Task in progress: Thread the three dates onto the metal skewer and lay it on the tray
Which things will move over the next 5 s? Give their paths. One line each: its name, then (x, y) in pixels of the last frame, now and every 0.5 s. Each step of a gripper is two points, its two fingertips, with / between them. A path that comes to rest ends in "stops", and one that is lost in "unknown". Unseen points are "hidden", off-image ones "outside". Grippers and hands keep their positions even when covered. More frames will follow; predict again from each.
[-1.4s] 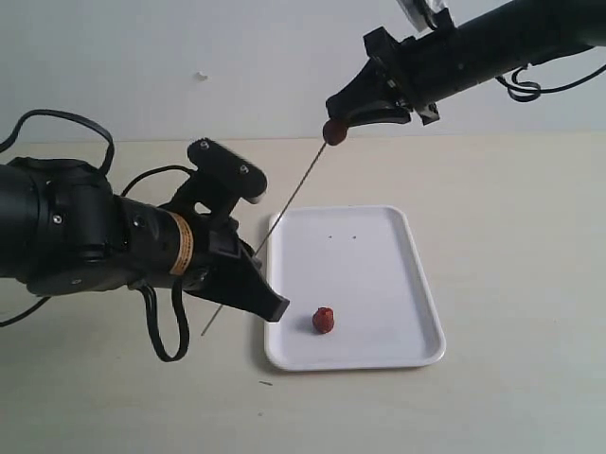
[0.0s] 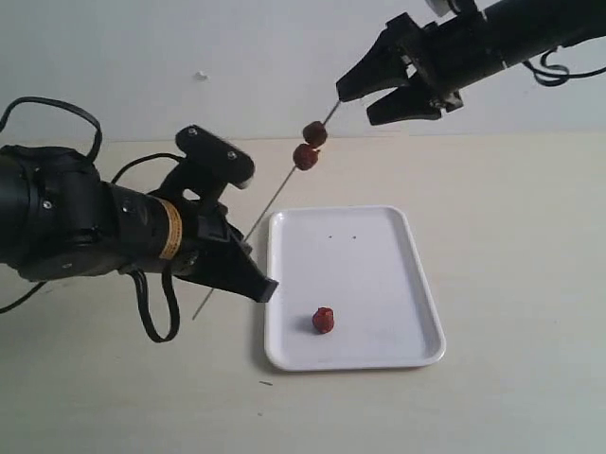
thin metal skewer: (267, 210) (217, 197) (166, 185) (137, 177) (138, 178) (139, 179) (140, 182) (141, 188) (196, 207) (240, 220) (253, 224)
red date: (305, 157) (249, 145) (193, 134) (160, 127) (161, 128) (162, 129) (164, 132) (167, 139) (232, 166) (281, 187) (293, 194)
red date: (315, 133) (258, 123) (200, 112) (166, 106) (167, 107) (169, 108) (171, 112) (175, 118) (245, 147) (298, 169) (311, 177)
red date: (323, 320) (323, 320) (323, 320) (323, 320) (323, 321) (324, 321) (328, 294) (340, 227) (371, 164) hidden hidden
robot's left gripper: (244, 255)/(245, 256) (183, 242)/(185, 243) (149, 239)/(151, 240) (123, 226)/(125, 226) (124, 230)/(126, 231) (125, 229)/(127, 230) (125, 229)/(127, 230) (120, 234)/(122, 234) (182, 253)/(184, 255) (207, 260)/(208, 261) (213, 267)/(214, 269)
robot's right gripper: (335, 94)/(365, 119) (337, 172)/(375, 164) (311, 323)/(350, 294) (305, 319)/(346, 288) (302, 344)/(343, 315) (298, 344)/(338, 317) (307, 339)/(330, 323) (302, 277)/(321, 265) (346, 153)/(364, 157) (364, 134)/(376, 145) (365, 118)/(375, 131)

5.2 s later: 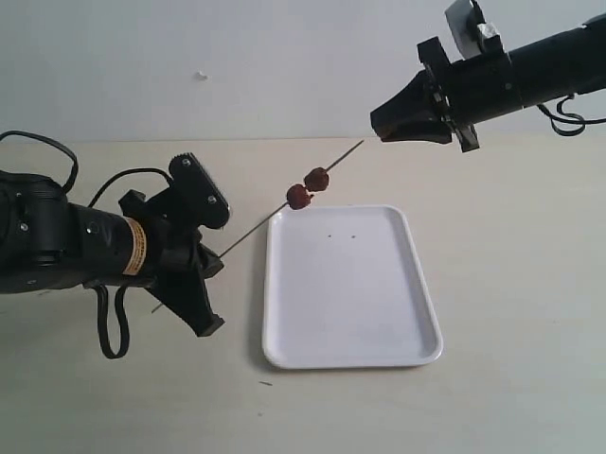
thin metal skewer: (258, 226) (261, 225) (263, 224) (265, 223) (269, 221) (278, 216) (290, 206) (295, 202) (315, 217) (335, 227) (344, 247)
red date: (298, 197) (301, 196) (303, 196) (305, 195) (308, 194) (316, 186) (328, 170) (332, 164) (332, 162) (336, 171) (338, 195)
red date: (316, 180) (319, 179) (322, 179) (324, 178) (328, 177) (335, 168) (345, 150) (349, 144) (338, 140) (338, 152) (338, 178)
red date: hidden hidden (383, 133) hidden hidden hidden (365, 124) (365, 124) (342, 119) (336, 134) (334, 164)
robot's left gripper: (216, 266)/(217, 268) (220, 264)/(221, 266) (220, 264)/(221, 266) (222, 263)/(223, 265) (225, 262)/(226, 264) (234, 259)/(235, 261) (263, 247)/(265, 249) (266, 247)/(267, 248) (285, 269)/(287, 269) (349, 257)/(350, 256) (359, 282)/(361, 281)
robot's right gripper: (367, 123)/(377, 137) (365, 121)/(374, 135) (367, 129)/(377, 142) (362, 121)/(373, 133) (366, 131)/(377, 143) (363, 125)/(374, 138) (348, 120)/(358, 133) (338, 108)/(362, 137) (421, 74)/(421, 74) (478, 42)/(478, 42) (497, 139)/(497, 139)

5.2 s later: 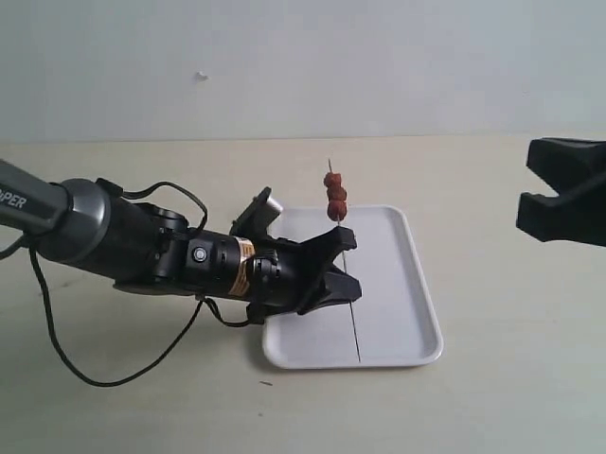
thin metal skewer: (344, 260) (345, 283) (342, 283) (334, 279) (335, 278) (334, 274) (338, 293) stops
red date: (337, 210) (341, 231) (338, 231) (330, 229) (334, 236) (329, 234) (330, 238) stops
red date: (336, 194) (342, 217) (339, 217) (331, 215) (336, 224) stops
red date: (332, 181) (338, 202) (336, 202) (327, 203) (333, 214) stops
robot's left gripper: (358, 292)/(360, 291) (357, 314)/(358, 313) (354, 314)/(356, 313) (332, 316)/(351, 304) (324, 316)/(351, 299) (325, 309)/(353, 292) (327, 293)/(356, 281) (313, 238)/(319, 237) (158, 177)/(158, 177) outside outside
robot's right gripper: (531, 153)/(532, 153) (593, 126)/(593, 126) (586, 132)/(586, 132) (582, 135)/(582, 135) (582, 135)/(582, 135) (582, 135)/(582, 135) (579, 137)/(579, 137) (578, 138)/(578, 138) (587, 129)/(588, 129) stops

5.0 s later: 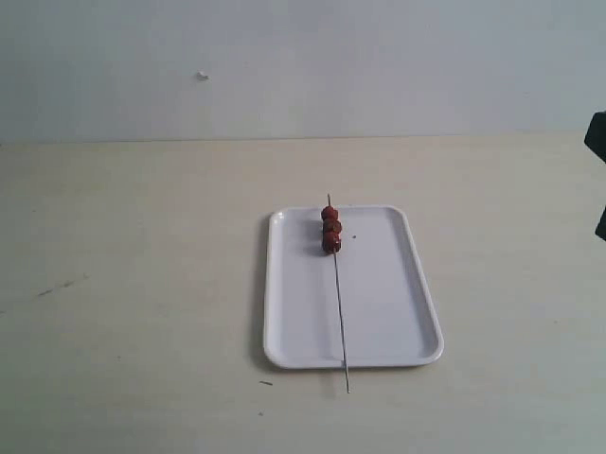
robot's right gripper: (588, 128)/(588, 128) (588, 128)/(588, 128) (588, 128)/(588, 128) outside outside outside outside outside stops

